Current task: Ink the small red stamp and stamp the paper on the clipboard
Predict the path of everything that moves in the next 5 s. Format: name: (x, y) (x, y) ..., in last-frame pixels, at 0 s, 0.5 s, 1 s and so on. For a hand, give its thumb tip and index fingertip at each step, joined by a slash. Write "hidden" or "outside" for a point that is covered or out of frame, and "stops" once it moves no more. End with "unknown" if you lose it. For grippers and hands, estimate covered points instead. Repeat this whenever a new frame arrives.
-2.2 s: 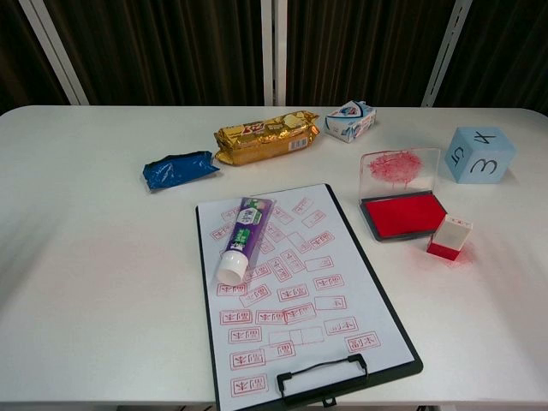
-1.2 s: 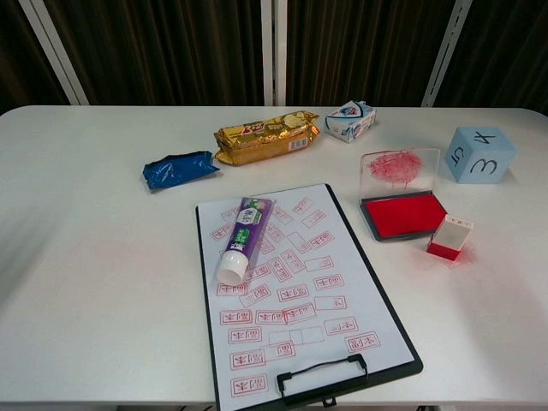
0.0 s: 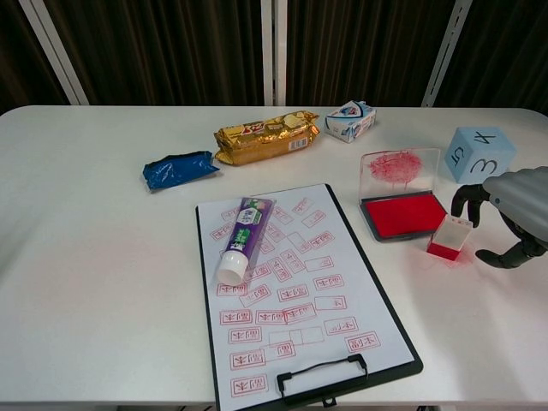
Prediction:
small red and white stamp: (450, 237) (450, 237) (448, 238) (447, 239) (447, 240) (447, 240) (446, 239) (437, 215) (423, 189) (414, 198) (410, 198)
grey robot hand: (479, 253)/(474, 225) (472, 253)/(467, 223) (463, 255)/(458, 223) (458, 252)/(450, 223) (454, 249)/(447, 224) (450, 247)/(447, 224) (450, 244)/(449, 223) (439, 220)/(442, 200) (425, 195)/(429, 174) (414, 204)/(418, 184) (409, 205)/(413, 184)

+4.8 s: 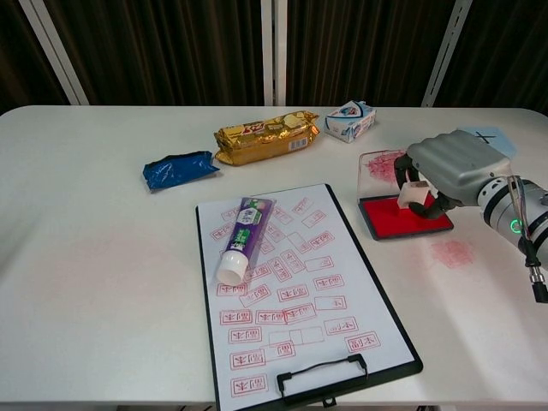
small red and white stamp: (412, 198) (408, 198) (385, 188) (352, 202) (330, 211) (321, 211) (323, 211) (323, 212) (321, 212) (321, 212) (320, 193)
grey robot hand: (412, 205)/(415, 184) (406, 205)/(410, 184) (386, 194)/(389, 172) (354, 208)/(356, 185) (333, 217)/(331, 195) (325, 216)/(322, 195) (327, 216)/(323, 195) (327, 217)/(322, 196) (324, 219)/(319, 197) (324, 220)/(319, 198) (323, 201)/(319, 178)

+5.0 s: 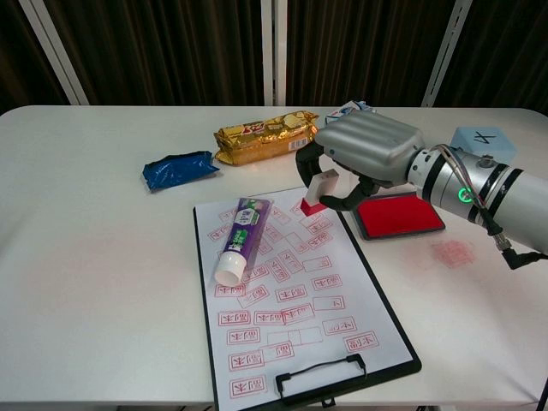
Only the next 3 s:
small red and white stamp: (319, 192) (382, 197) (429, 223) (439, 237) (444, 237) stops
grey robot hand: (323, 199)/(319, 176) (384, 207)/(381, 184) (431, 231)/(429, 210) (441, 245)/(438, 224) (446, 246)/(443, 225) (447, 251)/(444, 230) (452, 253)/(441, 233)

